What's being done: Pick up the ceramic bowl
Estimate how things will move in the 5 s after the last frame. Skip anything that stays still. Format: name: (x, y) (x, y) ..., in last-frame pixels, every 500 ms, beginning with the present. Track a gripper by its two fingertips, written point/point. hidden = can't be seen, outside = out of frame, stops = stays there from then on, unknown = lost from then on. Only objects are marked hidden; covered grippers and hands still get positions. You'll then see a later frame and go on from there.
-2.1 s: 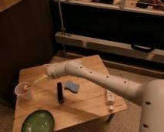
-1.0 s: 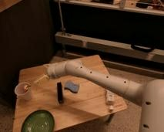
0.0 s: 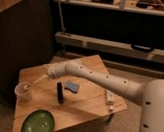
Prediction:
robot's right gripper: (43, 67)/(35, 83) (45, 69)/(46, 88) (48, 71)/(52, 90) (48, 71)/(52, 91) (44, 74)/(53, 93) (43, 74)/(54, 93) (49, 71)/(52, 92) (60, 76)/(50, 96) (65, 80)/(51, 97) (61, 73)/(49, 84) (58, 73)/(47, 88)

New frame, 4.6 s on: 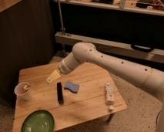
green ceramic bowl: (38, 125) (38, 125) (38, 125) (38, 125) (39, 124) (47, 119) (47, 119) (47, 119) (46, 119) (46, 119) (43, 121)
robot's right gripper: (60, 73)/(48, 83) (58, 75)/(46, 91) (55, 87)/(42, 103) (49, 106)/(33, 119) (49, 113)/(32, 124) (59, 103)/(43, 111) (60, 101)/(44, 109) (59, 110)/(44, 120) (60, 110)/(45, 120) (57, 110)/(43, 121) (56, 112)/(42, 122)

